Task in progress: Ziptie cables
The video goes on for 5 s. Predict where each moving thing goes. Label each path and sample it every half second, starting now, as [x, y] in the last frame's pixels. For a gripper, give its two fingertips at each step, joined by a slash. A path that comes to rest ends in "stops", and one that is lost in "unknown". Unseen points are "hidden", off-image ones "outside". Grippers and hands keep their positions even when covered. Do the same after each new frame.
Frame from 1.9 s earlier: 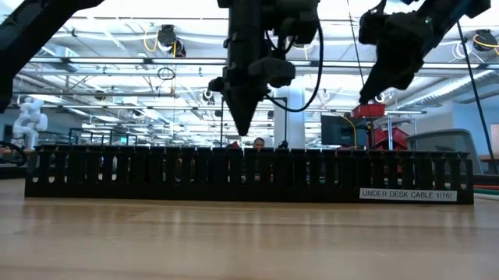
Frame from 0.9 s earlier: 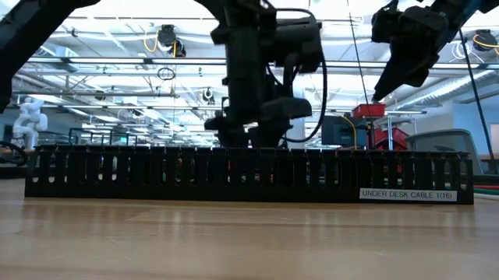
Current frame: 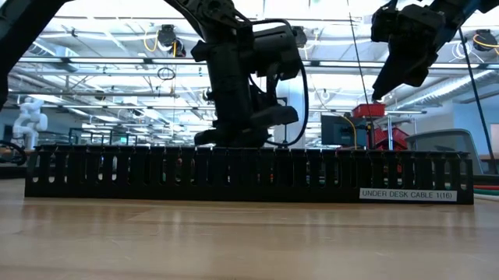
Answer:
multicolored cable bundle: [366, 181] [365, 176] [355, 158] [355, 161] [365, 180] [365, 180] [365, 180] [365, 180] [363, 178] [360, 171] [357, 163]
robot's left gripper: [239, 212]/[242, 213] [239, 166]/[241, 167] [245, 119]/[246, 119] [246, 115]/[246, 115] [257, 99]/[257, 99] [255, 146]/[257, 146] [232, 176]/[239, 175] [222, 184]/[230, 185] [221, 196]/[222, 197] [233, 165]/[233, 165] [256, 129]/[256, 129]
robot's right gripper: [373, 90]/[374, 99] [366, 85]/[368, 94] [342, 77]/[344, 89] [319, 99]/[322, 108] [301, 112]/[307, 121] [334, 93]/[339, 103] [340, 85]/[347, 96] [339, 84]/[347, 96] [335, 78]/[342, 91] [337, 67]/[344, 80] [340, 86]/[345, 100]

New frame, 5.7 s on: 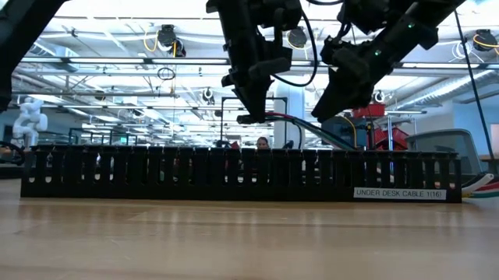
multicolored cable bundle: [352, 151] [352, 145] [346, 139] [332, 132] [314, 124] [308, 118] [310, 113] [312, 107] [308, 100] [298, 92] [294, 84]
robot's left gripper: [260, 120]/[261, 120] [263, 117]/[263, 117] [268, 102]/[269, 102] [257, 104]/[257, 104] [247, 86]/[248, 86] [259, 80]/[259, 80] [269, 64]/[270, 64] [269, 54]/[270, 54] [265, 48]/[266, 47] [266, 40]/[266, 40] [268, 20]/[269, 20]
robot's right gripper: [312, 115]/[318, 122] [302, 128]/[312, 133] [304, 128]/[310, 131] [304, 127]/[305, 128] [307, 131]/[311, 133] [295, 118]/[299, 121] [298, 120]/[299, 120] [297, 118]/[297, 118] [301, 117]/[302, 118] [300, 114]/[304, 117] [287, 95]/[293, 99]

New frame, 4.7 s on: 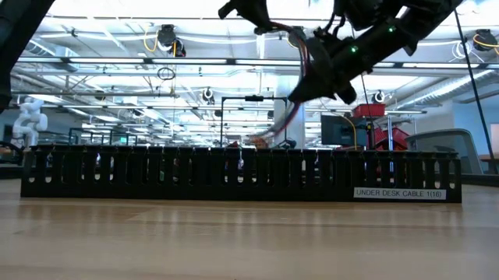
multicolored cable bundle: [293, 89] [297, 82] [306, 70] [303, 74] [299, 77] [303, 70] [309, 53] [317, 40] [326, 33] [332, 23] [338, 13]
robot's left gripper: [267, 29]/[268, 28] [265, 14]/[265, 14] [269, 6]/[269, 5] [262, 10]/[263, 10] [267, 4]/[267, 4] [261, 10]/[261, 9] outside [262, 2]/[262, 1] [258, 18]/[258, 17] [276, 10]/[277, 10] [268, 30]/[269, 29]
robot's right gripper: [289, 99]/[294, 103] [289, 90]/[297, 95] [286, 71]/[296, 77] [288, 68]/[295, 72] [279, 51]/[283, 58] [293, 39]/[293, 48] [297, 24]/[293, 35] [314, 1]/[306, 16] outside/[310, 9] outside outside

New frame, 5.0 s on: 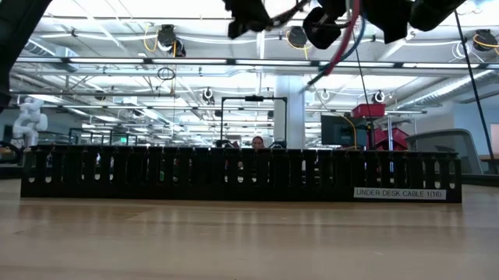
multicolored cable bundle: [337, 14] [335, 8] [337, 8] [333, 5] [348, 11] [361, 23] [371, 64] [364, 46] [342, 11] [339, 6] [311, 2]
robot's left gripper: [269, 27]/[270, 26] [265, 53]/[265, 52] [257, 58]/[257, 57] [252, 50]/[252, 49] [240, 70]/[240, 70] [252, 66]/[253, 65] [268, 47]/[269, 46] [283, 17]/[283, 17] outside outside outside
robot's right gripper: outside outside outside outside outside outside outside/[340, 0] outside outside outside outside

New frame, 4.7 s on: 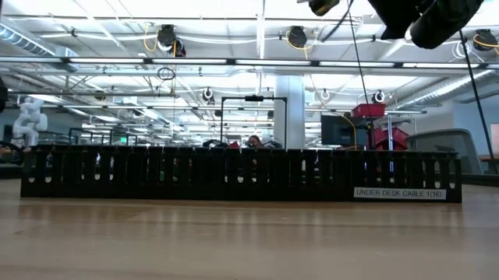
multicolored cable bundle: [337, 4] [288, 0] [298, 0] [306, 13] [313, 28] [309, 51] [300, 78] [298, 90] [300, 100] [307, 107] [310, 108]
black slotted cable tray: [242, 174] [242, 174] [242, 174] [242, 174] [242, 174] [242, 174] [242, 174] [241, 174] [240, 174] [220, 174] [226, 174]
robot's left gripper: outside [246, 9]/[246, 9] [231, 29]/[231, 29] [210, 44]/[210, 44] [178, 71]/[178, 70] [157, 94]/[157, 94] [136, 133]/[136, 133] [132, 140]/[132, 140] [119, 137]/[119, 137] [92, 149]/[84, 147] [112, 140]/[108, 136]
robot's right gripper: outside outside outside outside outside [353, 34]/[348, 45] [358, 48]/[354, 58] [382, 92]/[382, 94] [397, 104]/[396, 106] [413, 106]/[412, 108] [413, 105]/[412, 108]

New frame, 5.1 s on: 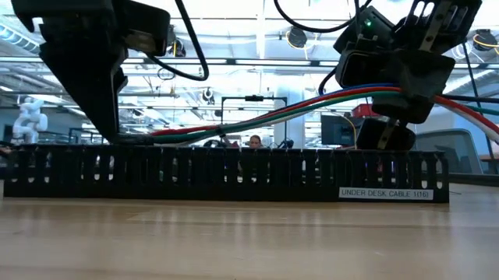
multicolored cable bundle: [310, 108] [318, 114] [320, 117] [320, 117] [321, 118] [322, 118] [321, 123] [308, 145] [292, 152] [288, 153] [283, 153]
black slotted cable tray: [227, 174] [228, 174] [228, 174] [228, 174] [224, 174] [220, 173] [217, 173] [218, 173] [203, 172] [198, 172] [193, 172]
robot's left gripper: [115, 140]/[111, 136] [117, 139]/[114, 135] [157, 91]/[161, 77] [206, 114]/[214, 103] [200, 130]/[207, 114] [196, 153]/[203, 142] [206, 144]/[207, 143] [156, 149]/[156, 148] [139, 150]/[139, 150] [135, 150]/[132, 148] [141, 126]/[135, 124]
robot's right gripper: [413, 105]/[412, 107] [444, 93]/[427, 124] [458, 90]/[429, 135] [460, 93]/[431, 137] [463, 94]/[432, 138] [463, 94]/[432, 138] [463, 94]/[432, 138] [464, 94]/[433, 138] outside/[480, 149] outside/[486, 154] outside/[478, 92]

